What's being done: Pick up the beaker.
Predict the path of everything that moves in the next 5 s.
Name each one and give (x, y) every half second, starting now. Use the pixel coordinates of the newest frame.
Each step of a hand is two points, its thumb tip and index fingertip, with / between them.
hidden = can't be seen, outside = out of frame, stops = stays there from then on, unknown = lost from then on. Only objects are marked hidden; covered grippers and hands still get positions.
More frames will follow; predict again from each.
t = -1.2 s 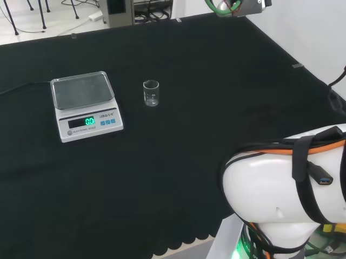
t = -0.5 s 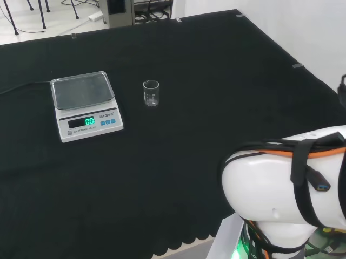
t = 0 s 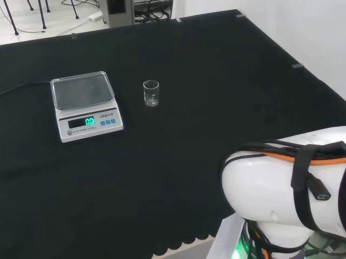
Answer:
white robot hand: outside outside outside (175, 31)/(183, 6) (160, 48)/(167, 23) (149, 60)/(153, 34) (143, 65)/(147, 36) (140, 70)/(143, 39) (137, 74)/(139, 46) (134, 77)/(136, 53) (137, 83)/(139, 60)

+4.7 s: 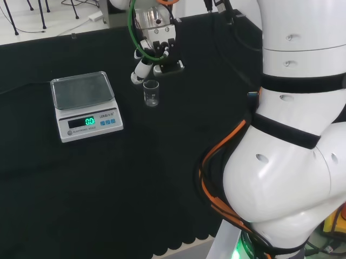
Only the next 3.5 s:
small clear glass beaker: (151, 93) (151, 93) (151, 93) (151, 93) (151, 93) (152, 94) (152, 89) (153, 80)
white robot hand: (136, 80)/(137, 57) (138, 86)/(140, 63) (140, 91)/(142, 69) (142, 96)/(145, 77) (145, 100)/(151, 83) (148, 99)/(155, 84) (146, 95)/(154, 79) (148, 85)/(155, 70)

